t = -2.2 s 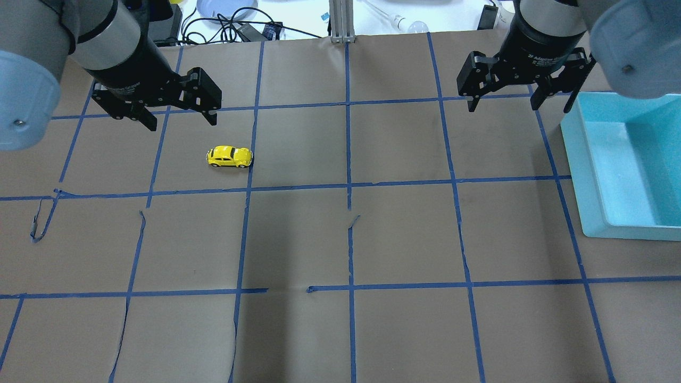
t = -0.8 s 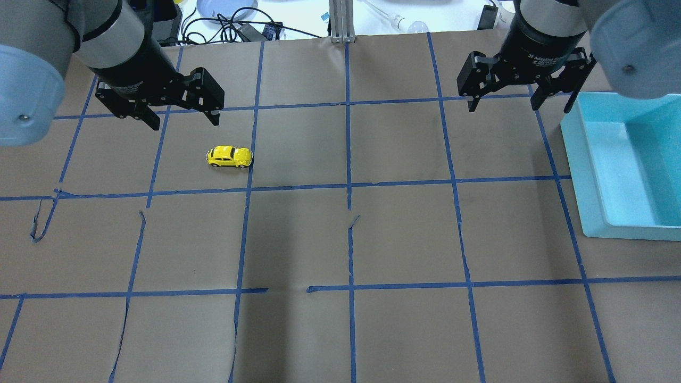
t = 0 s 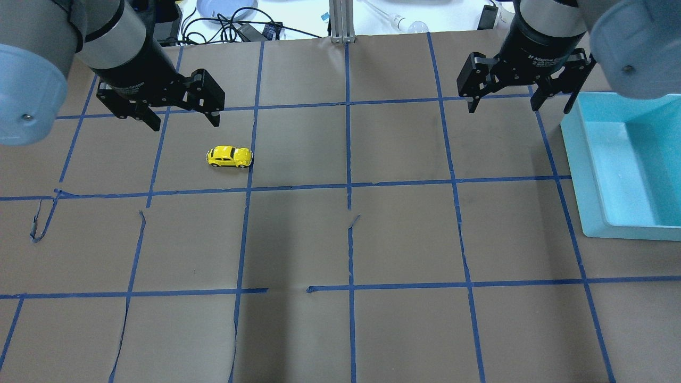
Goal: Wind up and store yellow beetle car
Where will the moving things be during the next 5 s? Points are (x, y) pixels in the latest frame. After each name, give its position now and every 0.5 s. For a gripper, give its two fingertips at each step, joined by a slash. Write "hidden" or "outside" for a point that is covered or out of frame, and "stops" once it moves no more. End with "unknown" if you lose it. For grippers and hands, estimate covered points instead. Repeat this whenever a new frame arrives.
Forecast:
robot's left gripper: (160, 126)/(214, 122) (159, 125)/(213, 123) (158, 124)/(212, 122) (158, 124)/(212, 122) (158, 125)/(212, 123) (159, 127)/(213, 125) (162, 129)/(215, 127) (166, 130)/(218, 128) (181, 123)/(228, 125) (205, 117)/(239, 134) (217, 119)/(234, 147)

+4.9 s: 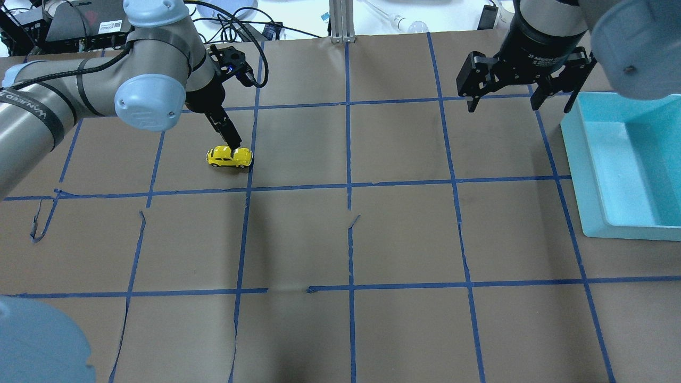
yellow beetle toy car: (230, 156) (230, 156) (230, 156) (230, 156) (230, 156) (229, 156) (218, 156) (193, 158) (181, 160) (179, 163) (285, 151)
robot's left gripper: (215, 120)/(236, 146) (228, 116)/(233, 148) (227, 125)/(224, 156) (228, 136)/(223, 166) (229, 141)/(225, 166) (228, 148)/(226, 161) (219, 148)/(217, 161) (192, 150)/(190, 163) (165, 155)/(164, 168) (159, 150)/(156, 173) (163, 140)/(160, 167)

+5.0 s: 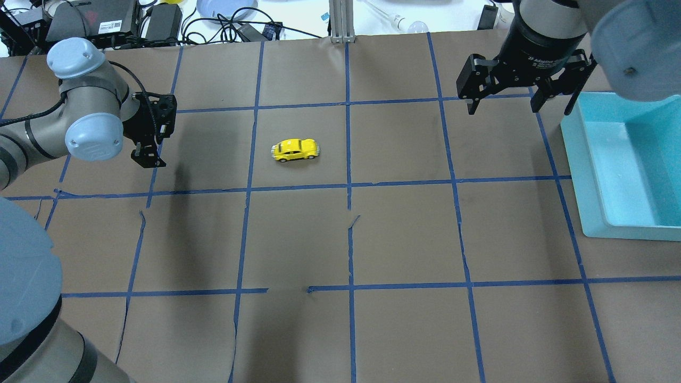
yellow beetle toy car: (295, 150) (452, 130) (535, 117) (535, 117) (535, 117) (535, 117) (535, 117) (535, 117) (535, 117) (535, 117) (524, 101)
robot's left gripper: (166, 139)/(163, 166) (201, 130)/(202, 157) (204, 121)/(212, 147) (184, 101)/(203, 125) (158, 100)/(196, 113) (178, 102)/(228, 108) stops
robot's right gripper: (473, 109)/(532, 107) (473, 109)/(532, 108) (474, 109)/(532, 107) (479, 101)/(536, 100) (489, 91)/(535, 81) (510, 97)/(541, 74) (522, 116)/(530, 84) (535, 124)/(528, 93) (543, 122)/(530, 95) (538, 122)/(531, 109) (525, 108)/(519, 93)

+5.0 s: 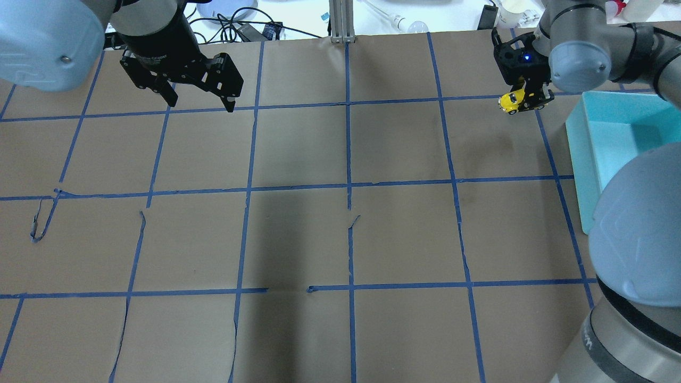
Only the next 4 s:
yellow beetle toy car: (522, 100) (560, 96) (626, 122) (628, 154) (625, 174) stops
robot's left gripper: (177, 104)/(230, 108) (178, 103)/(230, 107) (178, 103)/(231, 107) (178, 103)/(231, 107) (178, 104)/(231, 108) (177, 104)/(230, 108) (172, 107)/(225, 110) (164, 116)/(219, 116) (161, 122)/(217, 121)
robot's right gripper: (525, 106)/(518, 92) (564, 98)/(558, 82) (630, 128)/(625, 111) (633, 169)/(629, 153) (637, 175)/(630, 151) (662, 140)/(653, 102) (621, 109)/(628, 67) (524, 111)/(550, 72) (468, 110)/(517, 87)

